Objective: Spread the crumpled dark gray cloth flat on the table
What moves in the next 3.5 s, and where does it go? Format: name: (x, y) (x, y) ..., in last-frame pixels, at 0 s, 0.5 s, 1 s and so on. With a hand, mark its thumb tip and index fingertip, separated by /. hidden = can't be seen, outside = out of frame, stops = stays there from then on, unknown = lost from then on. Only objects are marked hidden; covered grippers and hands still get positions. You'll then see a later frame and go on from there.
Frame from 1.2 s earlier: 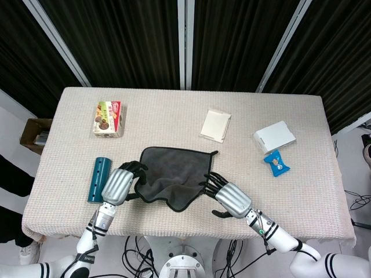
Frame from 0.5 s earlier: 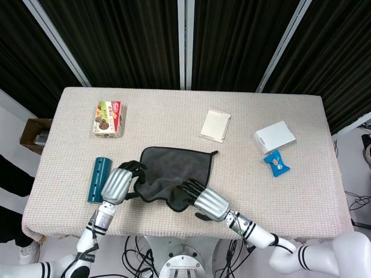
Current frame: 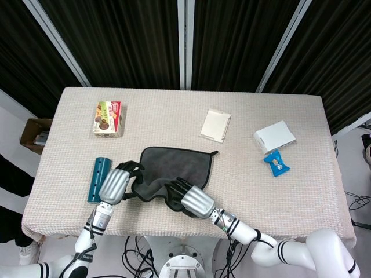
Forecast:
dark gray cloth: (174, 175) (174, 167) (171, 148) (164, 116) (172, 149) (177, 165) (178, 171) (179, 172)
left robot hand: (136, 194)/(139, 182) (137, 178)/(141, 166) (135, 153)/(138, 140) (123, 126)/(125, 113) (131, 176)/(134, 164) (138, 199)/(140, 188) (138, 205)/(143, 187) (110, 190)/(111, 164)
right robot hand: (181, 210)/(169, 197) (191, 181)/(180, 169) (201, 145)/(192, 131) (204, 121)/(197, 105) (212, 163)/(209, 154) (222, 192)/(218, 182) (227, 202)/(217, 181) (258, 187)/(250, 160)

